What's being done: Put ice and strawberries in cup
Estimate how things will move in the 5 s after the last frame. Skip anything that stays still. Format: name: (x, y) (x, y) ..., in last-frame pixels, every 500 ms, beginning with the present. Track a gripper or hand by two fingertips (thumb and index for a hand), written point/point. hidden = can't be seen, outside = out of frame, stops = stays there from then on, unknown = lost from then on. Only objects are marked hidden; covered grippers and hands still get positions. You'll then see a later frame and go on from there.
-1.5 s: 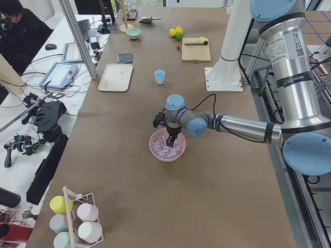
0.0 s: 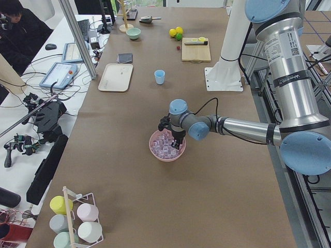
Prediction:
robot's left gripper: (177, 150)/(180, 144) (177, 151)/(180, 146) (177, 152)/(180, 147) (177, 152)/(180, 147) (176, 148)/(177, 147) (176, 146)/(176, 145) (172, 145)/(172, 144) (165, 147)/(170, 139) (162, 148)/(166, 141) (163, 147)/(167, 139) (165, 147)/(167, 137)

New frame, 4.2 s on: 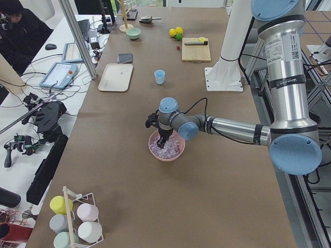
clear ice cube: (169, 145) (169, 145) (168, 147) (168, 147) (169, 144) (167, 135) (160, 114) (153, 94) (155, 87) (158, 80) (161, 74)
robot's left gripper: (162, 148)/(166, 141) (164, 147)/(167, 138) (166, 147)/(167, 138) (167, 148)/(168, 138) (169, 146)/(169, 141) (170, 140)/(171, 136) (163, 128)/(164, 124) (153, 97)/(153, 93) (155, 79)/(155, 76) (159, 73)/(159, 70) (161, 75)/(161, 72)
robot's right gripper: (181, 5)/(178, 2) (181, 5)/(179, 2) (180, 5)/(178, 2) (180, 5)/(178, 2) (180, 5)/(178, 2) (181, 5)/(178, 2) (180, 4)/(178, 2) (177, 3)/(175, 1) (171, 5)/(169, 2) (167, 8)/(165, 5) (164, 11)/(162, 8)

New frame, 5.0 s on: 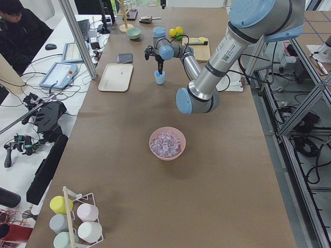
red strawberry: (178, 48) (178, 48) (178, 48) (178, 48) (178, 48) (178, 48) (178, 48) (175, 48) (170, 49) (165, 49) hidden
robot's left gripper: (161, 75)/(161, 72) (157, 75)/(158, 66) (147, 86)/(150, 76) (142, 90)/(146, 80) (142, 91)/(146, 80) (142, 90)/(145, 79) (142, 89)/(145, 79) (142, 90)/(145, 79) (142, 89)/(145, 79) (138, 95)/(143, 84) (134, 106)/(140, 96)
robot's right gripper: (164, 11)/(162, 8) (162, 18)/(162, 15) (166, 33)/(166, 29) (172, 44)/(171, 39) (174, 48)/(174, 43) (176, 50)/(176, 45) (177, 51)/(177, 46) (178, 51)/(178, 48) (176, 51)/(176, 49) (165, 51)/(165, 50) (155, 60)/(156, 58)

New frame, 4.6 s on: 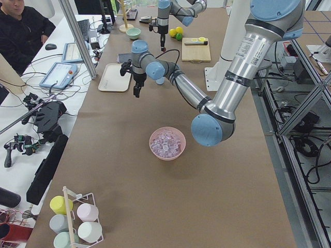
human hand: (41, 40)/(43, 43) (43, 38)/(44, 42) (44, 37)/(45, 41) (47, 35)/(48, 38) (53, 33)/(55, 34) (60, 30)/(63, 30) (60, 30)/(64, 29) (60, 30)/(63, 29) (59, 30)/(63, 29) (57, 30)/(61, 30) (38, 36)/(42, 38)
robot's left gripper: (138, 97)/(142, 87) (134, 108)/(140, 98) (133, 109)/(139, 99) (133, 109)/(139, 99) (133, 109)/(139, 98) (127, 113)/(134, 102) (119, 131)/(128, 119) (128, 163)/(138, 147) (131, 177)/(140, 159) (129, 174)/(138, 157) (131, 177)/(140, 159)
robot's right gripper: (163, 52)/(163, 50) (154, 62)/(155, 60) (154, 71)/(154, 69) (156, 74)/(157, 72) (158, 75)/(159, 71) (158, 56)/(159, 50) (155, 24)/(154, 19) (161, 5)/(159, 0) outside stops

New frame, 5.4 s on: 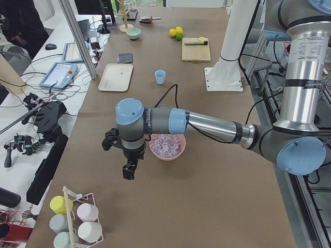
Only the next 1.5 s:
human hand: (22, 40)/(26, 44) (33, 22)/(35, 25) outside outside

